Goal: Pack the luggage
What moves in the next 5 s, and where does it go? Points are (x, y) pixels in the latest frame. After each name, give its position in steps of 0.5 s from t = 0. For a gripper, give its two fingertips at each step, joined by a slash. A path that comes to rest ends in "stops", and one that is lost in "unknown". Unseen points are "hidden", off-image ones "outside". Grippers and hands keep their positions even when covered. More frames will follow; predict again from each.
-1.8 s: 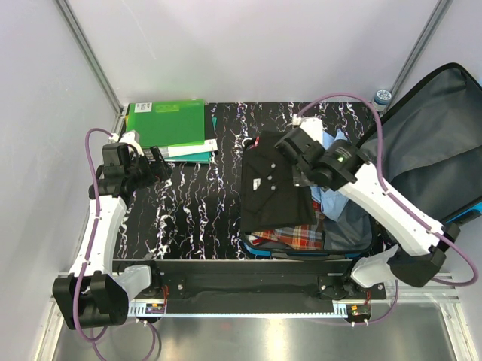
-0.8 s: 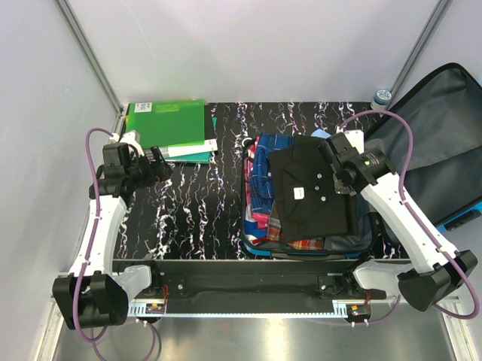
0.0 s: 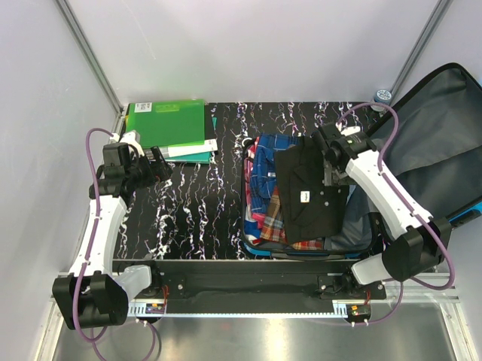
left gripper: (167, 178)/(172, 170) (167, 178)/(172, 170) (167, 178)/(172, 170) (176, 180)/(181, 171) (185, 181)/(190, 173) (193, 183)/(199, 175) (198, 187)/(205, 179) stops
right gripper: (310, 143)/(315, 136) (298, 160)/(303, 142) (286, 176)/(290, 147) (337, 179)/(342, 157) (388, 181)/(395, 166) (436, 182)/(444, 174) (434, 171)/(443, 162) (444, 170)/(453, 161) (448, 171)/(457, 161) (449, 172)/(458, 163) (446, 176)/(455, 167)

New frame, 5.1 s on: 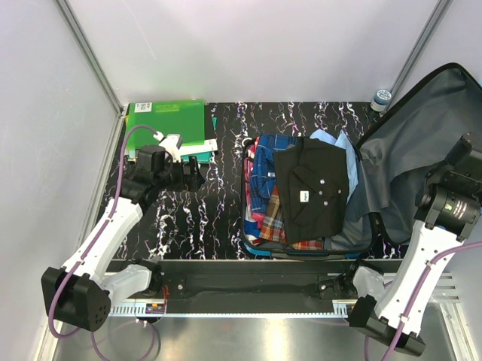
right gripper: (445, 177)/(454, 168) (441, 181)/(450, 172) (433, 184)/(441, 174) (421, 180)/(427, 170) (413, 176)/(425, 161) (428, 171)/(438, 159) (429, 169)/(439, 159) (446, 171)/(455, 161) outside outside (471, 167)/(478, 155)

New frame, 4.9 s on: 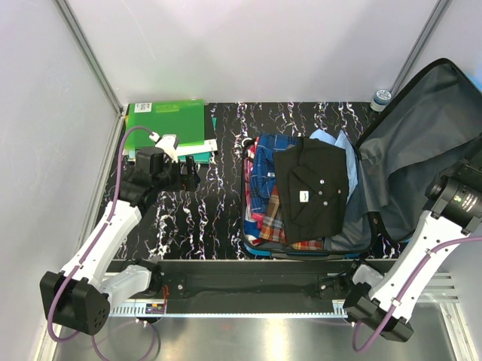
black button-up shirt: (311, 190) (309, 189) (305, 187) (296, 183) (291, 178) hidden hidden hidden hidden hidden hidden
blue fish-print suitcase: (369, 168) (366, 162) (359, 157) (336, 148) (311, 148) (307, 151) (304, 154) (302, 157) (299, 160) (296, 163) (294, 166)
left gripper: (196, 187)/(200, 179) (197, 188)/(201, 181) (198, 189)/(203, 181) (213, 191)/(213, 175) (213, 201)/(212, 184) (215, 198)/(214, 181) (216, 193)/(215, 177) (217, 189)/(216, 172) (219, 185)/(217, 168) (220, 181)/(218, 164) (222, 176)/(220, 159)
right gripper: (474, 165)/(480, 153) (460, 174)/(469, 162) (436, 171)/(445, 160) (408, 160)/(419, 143) (376, 165)/(384, 146) (371, 163)/(380, 144) (368, 160)/(379, 140) (365, 157)/(378, 137) (362, 154)/(376, 134) (358, 151)/(375, 131) (355, 148)/(373, 127)

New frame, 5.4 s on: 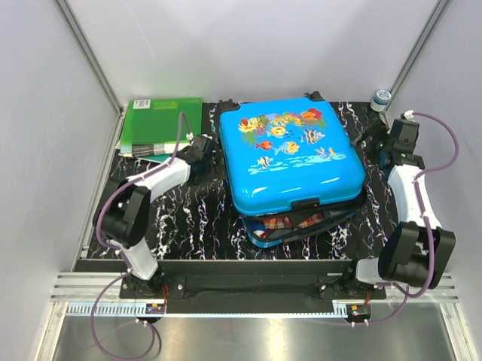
left gripper: (223, 173)/(221, 156) (226, 178)/(223, 162) (229, 183)/(225, 169) (232, 188)/(227, 175) (235, 193)/(229, 181) (238, 198)/(231, 188) (239, 201)/(232, 191) (237, 200)/(231, 191) (235, 200)/(229, 190) (233, 200)/(228, 189) (230, 200)/(226, 189)
right gripper: (352, 145)/(372, 125) (351, 147)/(371, 127) (350, 149)/(369, 130) (349, 151)/(368, 132) (348, 153)/(366, 135) (346, 155)/(365, 137) (345, 158)/(362, 140) (342, 163)/(359, 144) (339, 167)/(355, 148) (336, 172)/(351, 152) (333, 176)/(348, 156)

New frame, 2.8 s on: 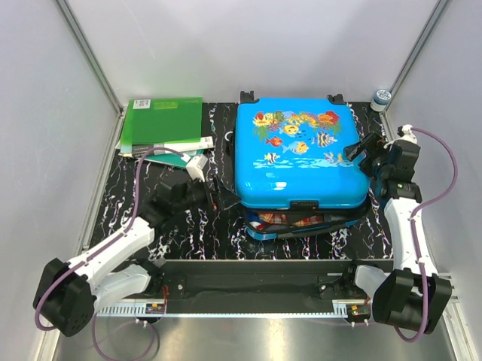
blue fish-print suitcase: (300, 166) (298, 166) (296, 165) (293, 165) (291, 164) (288, 164) (286, 163) (284, 163) (281, 162) (279, 162) (276, 161)
left gripper: (240, 201)/(233, 192) (238, 201)/(231, 191) (236, 200)/(230, 190) (234, 200)/(228, 190) (231, 200)/(227, 189) (229, 200)/(226, 188) (227, 199)/(224, 188) (225, 199)/(223, 187) (223, 199)/(221, 186) (220, 199)/(220, 185) (218, 198)/(219, 185)
right gripper: (346, 156)/(364, 138) (343, 161)/(360, 142) (340, 166)/(356, 146) (337, 170)/(353, 150) (334, 175)/(349, 154) (331, 179)/(345, 158) (328, 184)/(342, 162) (325, 188)/(338, 166) (322, 193)/(334, 170) (319, 197)/(331, 174) (316, 202)/(327, 178)

